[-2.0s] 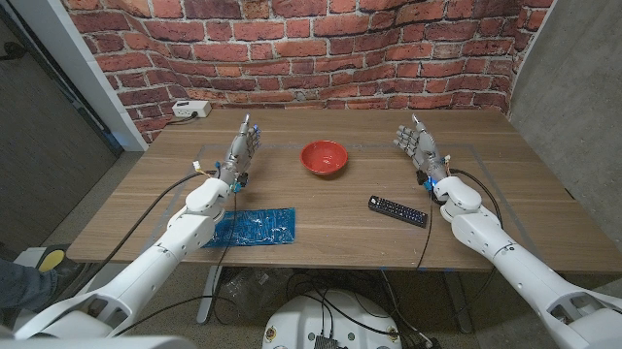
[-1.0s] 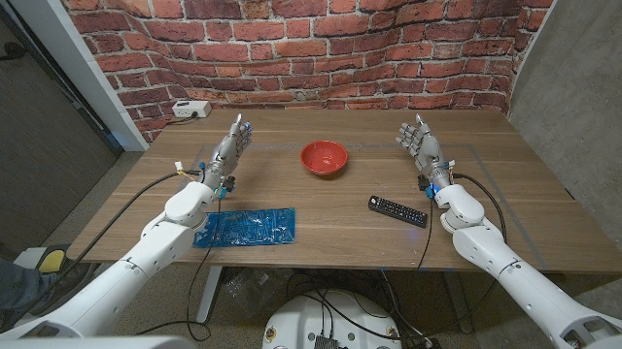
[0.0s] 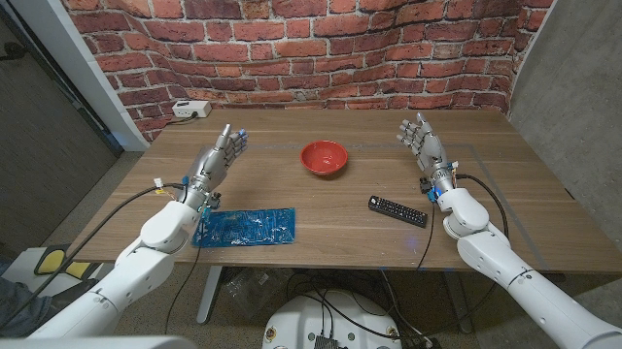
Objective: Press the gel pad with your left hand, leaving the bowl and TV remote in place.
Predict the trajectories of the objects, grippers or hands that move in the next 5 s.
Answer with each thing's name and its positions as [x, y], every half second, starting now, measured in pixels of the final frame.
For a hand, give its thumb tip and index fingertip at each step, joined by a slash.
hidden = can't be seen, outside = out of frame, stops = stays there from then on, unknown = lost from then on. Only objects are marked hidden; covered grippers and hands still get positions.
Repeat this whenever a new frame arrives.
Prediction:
left robot hand: [228, 125]/[243, 132] [223, 131]/[239, 137] [219, 140]/[239, 143] [218, 152]/[241, 154] [215, 167]/[239, 168] [211, 179]/[234, 179] [209, 186]/[228, 187] [217, 195]/[225, 192] [237, 204]/[228, 193] [248, 208]/[232, 194] [254, 210]/[235, 199]
right robot hand: [419, 113]/[404, 121] [417, 112]/[402, 120] [416, 110]/[401, 118] [418, 110]/[403, 116] [416, 109]/[402, 116] [413, 107]/[399, 114] [411, 104]/[397, 112] stops

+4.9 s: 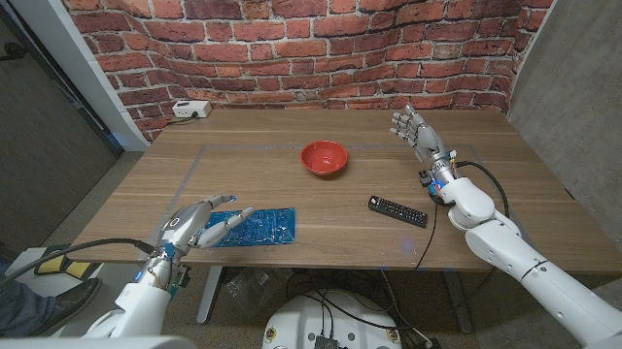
left robot hand: [253, 209]/[234, 198] [258, 214]/[238, 203] [264, 221]/[244, 205] [270, 227]/[250, 209] [276, 231]/[255, 215] [279, 234]/[259, 217] [279, 233]/[259, 217] [278, 232]/[259, 215] [277, 232]/[259, 214] [276, 234]/[257, 216] [272, 235]/[253, 220]

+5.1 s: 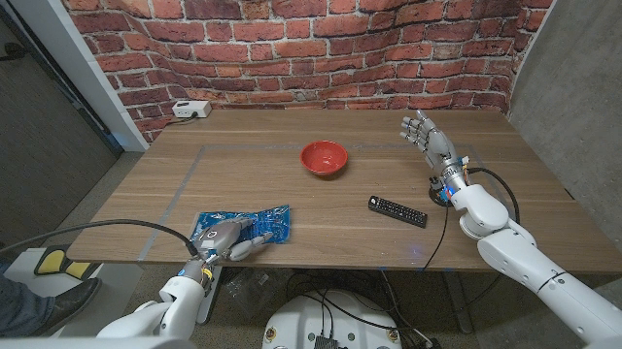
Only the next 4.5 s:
left robot hand: [271, 235]/[252, 221] [271, 226]/[253, 213] [269, 215]/[253, 204] [266, 205]/[251, 194] [261, 193]/[246, 183] [256, 177]/[244, 171] [252, 160]/[243, 157] [248, 143]/[242, 144] [247, 128]/[247, 131] [247, 119]/[251, 123]

